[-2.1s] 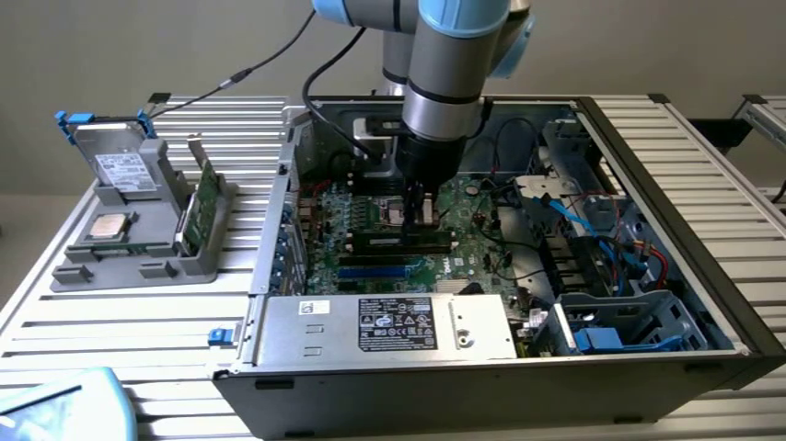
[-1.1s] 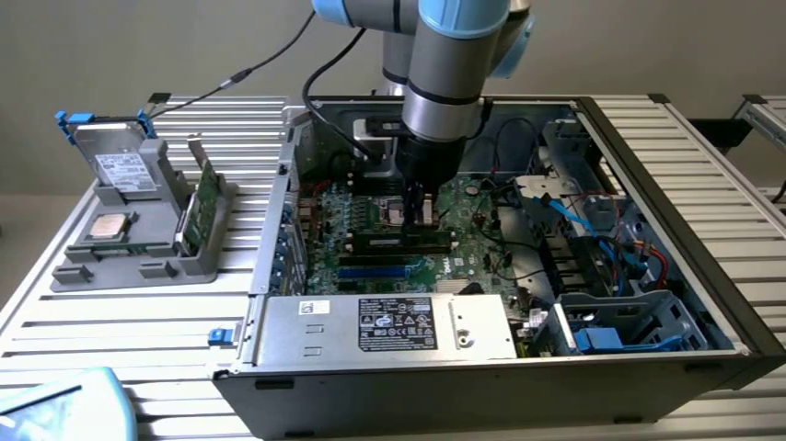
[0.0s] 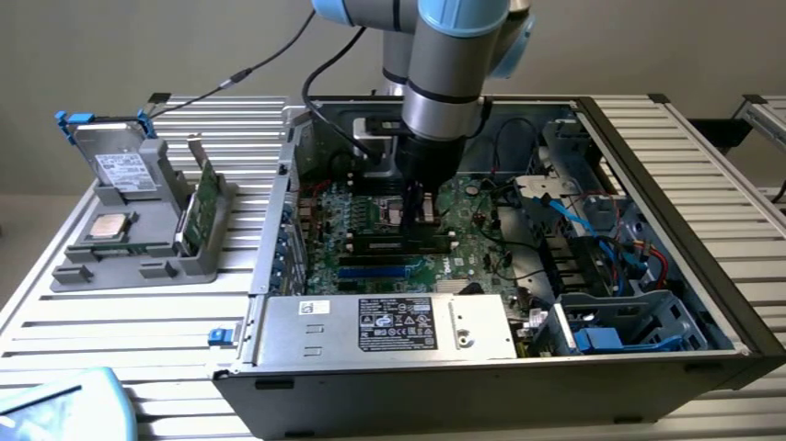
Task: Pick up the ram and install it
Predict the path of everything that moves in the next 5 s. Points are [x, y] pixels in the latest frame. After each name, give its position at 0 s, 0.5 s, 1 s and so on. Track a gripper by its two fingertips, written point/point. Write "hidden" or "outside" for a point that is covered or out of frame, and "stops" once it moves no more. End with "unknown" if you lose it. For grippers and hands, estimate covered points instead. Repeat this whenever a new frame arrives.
gripper: [407, 231]/[410, 247] [405, 228]/[408, 244] [405, 225]/[408, 241] [406, 231]/[407, 236] [406, 233]/[406, 233] [406, 233]/[406, 233] [406, 233]/[406, 233] [407, 233]/[407, 233] [420, 233]/[420, 233] [432, 232]/[432, 233] [432, 234]/[432, 234]

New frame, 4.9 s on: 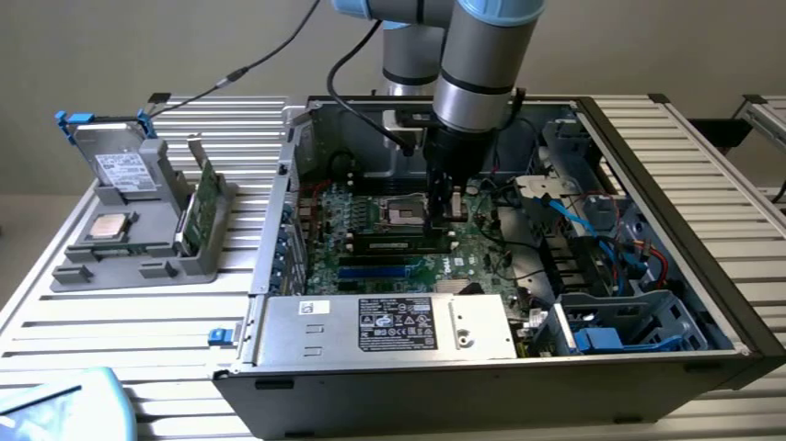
gripper: [432, 233]/[432, 234] [431, 236]/[431, 237] [431, 238]/[431, 238] [432, 236]/[432, 236] [432, 228]/[432, 229] [423, 229]/[423, 229] [414, 229]/[414, 230] [406, 230]/[407, 231] [400, 231]/[400, 232] stops

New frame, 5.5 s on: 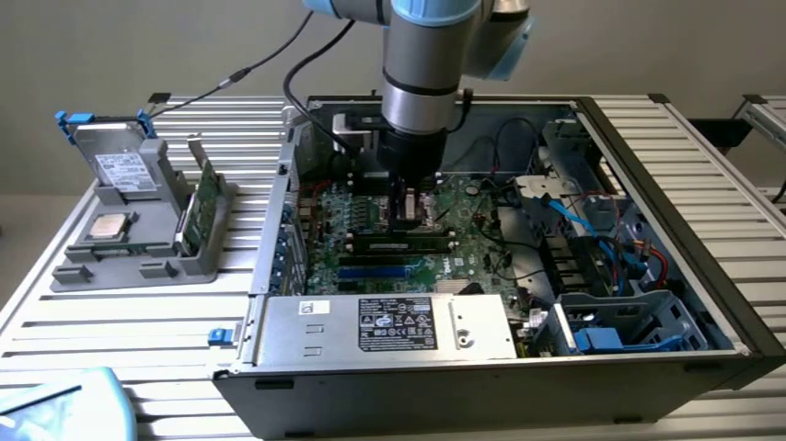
gripper: [395, 237]/[395, 237] [395, 237]/[395, 238] [395, 235]/[395, 235] [398, 229]/[398, 230] [408, 228]/[408, 229] stops

